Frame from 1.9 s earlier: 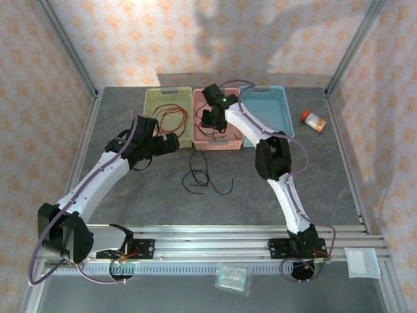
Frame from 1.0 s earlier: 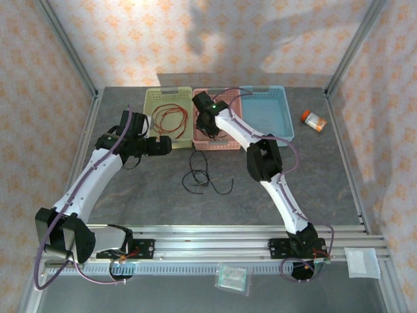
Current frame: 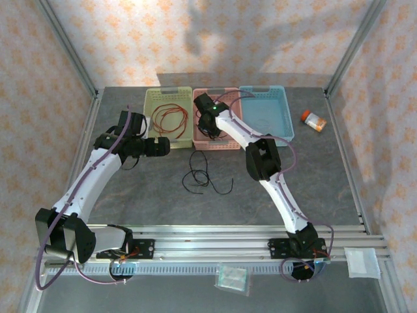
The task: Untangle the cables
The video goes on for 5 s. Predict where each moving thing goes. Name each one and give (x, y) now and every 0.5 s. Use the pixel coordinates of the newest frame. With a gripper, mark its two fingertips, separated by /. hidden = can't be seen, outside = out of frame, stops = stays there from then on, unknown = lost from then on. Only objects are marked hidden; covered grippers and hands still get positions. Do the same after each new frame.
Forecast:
thin white cable: (217, 129) (217, 129) (216, 127) (216, 127) (216, 127) (216, 127) (216, 125) (215, 121) (216, 115) (222, 99) (235, 56)
robot's left gripper: (142, 148)/(165, 147) (142, 148)/(165, 147) (142, 148)/(165, 147) (144, 144)/(167, 142) (153, 131)/(174, 129) (171, 127)/(190, 126) (172, 132)/(191, 131) (170, 132)/(190, 130) (168, 128)/(188, 124) (183, 113)/(202, 108) (188, 114)/(208, 110)
robot's right gripper: (205, 129)/(211, 132) (210, 132)/(210, 132) (209, 120)/(209, 120) (210, 92)/(210, 92) (211, 73)/(216, 76) (208, 118)/(223, 117) (208, 128)/(219, 126) (211, 127)/(212, 127) (207, 106)/(207, 106) (212, 81)/(212, 81) (242, 43)/(242, 43)

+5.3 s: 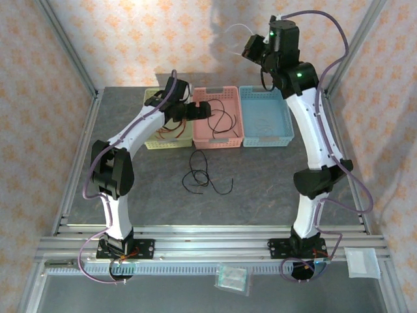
thin white cable: (238, 40) (257, 90) (258, 104) (260, 119) (261, 125) stops
robot's left gripper: (187, 115)/(207, 112) (174, 128)/(196, 129) (167, 152)/(188, 154) (165, 168)/(185, 168) (158, 170)/(176, 167) (159, 171)/(175, 167) (158, 166)/(174, 161) (150, 158)/(167, 153) (151, 168)/(168, 165) (162, 174)/(176, 168) (158, 164)/(168, 154)
robot's right gripper: (250, 43)/(250, 43) (264, 76)/(264, 76) (262, 104)/(272, 109) (220, 128)/(232, 127) (208, 172)/(218, 168) (202, 178)/(211, 173) (201, 180)/(209, 176) (207, 181)/(207, 181) (214, 169)/(214, 169) (203, 175)/(214, 173) (196, 176)/(205, 176)

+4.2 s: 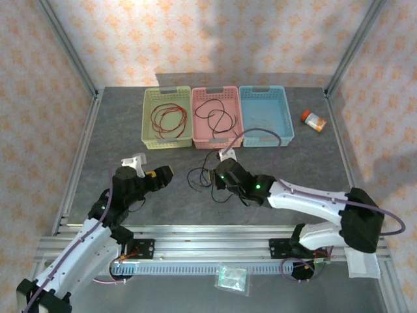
black cable: (200, 179) (200, 179) (200, 179) (201, 179) (205, 166) (208, 160) (208, 159) (206, 128) (209, 106) (214, 100) (219, 103)
black cable: (216, 177) (216, 177) (216, 177) (216, 174) (218, 167) (225, 167) (220, 173) (211, 159) (212, 160) stops
robot's left gripper: (155, 173)/(171, 168) (160, 167)/(172, 158) (158, 164)/(168, 154) (158, 164)/(169, 156) (171, 169)/(183, 163) (182, 159)/(192, 158) (195, 160)/(201, 160) (191, 119)/(191, 119) (200, 102)/(200, 102) (204, 90)/(205, 90) (211, 91)/(211, 91)
robot's right gripper: (213, 171)/(219, 169) (196, 172)/(206, 172) (195, 176)/(203, 176) (200, 177)/(200, 177) (203, 156)/(203, 156) (209, 150)/(209, 150) (208, 150)/(208, 150) (234, 146)/(247, 146) (239, 158)/(254, 158) (247, 153)/(269, 160) (248, 156)/(271, 164)

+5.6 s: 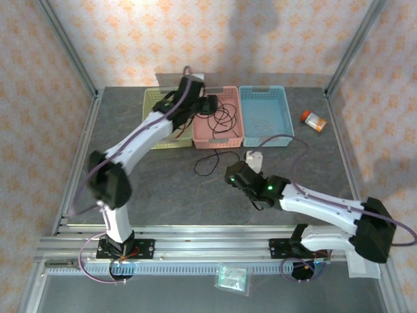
black cable: (214, 162) (214, 162) (214, 162) (214, 162) (215, 162) (216, 163) hidden (213, 119) (211, 126) stops
robot's left gripper: (195, 100)/(212, 100) (132, 132)/(148, 126) (119, 152)/(132, 143) (121, 153)/(134, 144) (128, 156)/(143, 148) (148, 154)/(165, 148) (151, 132)/(169, 126) (141, 133)/(162, 127) (120, 149)/(143, 143) (117, 147)/(140, 142) (118, 152)/(141, 148)
robot's right gripper: (232, 170)/(249, 173) (191, 170)/(205, 170) (189, 168)/(201, 167) (193, 168)/(201, 167) (207, 169)/(207, 169) (216, 145)/(216, 145) (215, 94)/(215, 94) (202, 104)/(210, 105) (227, 115)/(250, 119) (277, 131)/(299, 142) (287, 145)/(309, 154)

